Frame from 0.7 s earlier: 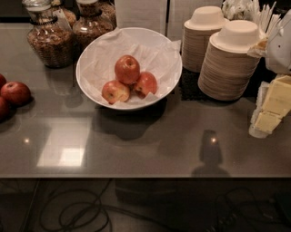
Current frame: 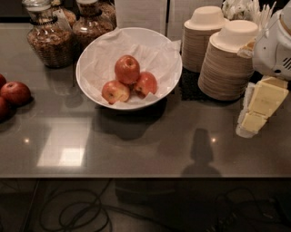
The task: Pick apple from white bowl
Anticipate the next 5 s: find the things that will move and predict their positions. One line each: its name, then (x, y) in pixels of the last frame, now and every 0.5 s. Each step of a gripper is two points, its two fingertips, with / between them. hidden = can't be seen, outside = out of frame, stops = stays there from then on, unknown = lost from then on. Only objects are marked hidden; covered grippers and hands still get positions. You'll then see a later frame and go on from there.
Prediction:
red apple: (127, 69) (127, 69) (127, 69) (127, 69) (127, 69) (127, 69) (127, 70) (128, 70) (128, 71) (128, 74) (125, 59)
robot gripper: (244, 134)/(239, 54) (219, 129)/(216, 51) (193, 125)/(193, 48) (170, 117)/(173, 44) (154, 105)/(161, 36) (136, 96)/(145, 34) (126, 91)/(135, 39) (121, 89)/(127, 47) (115, 87)/(120, 56) (115, 85)/(120, 60) (114, 71)/(114, 44)

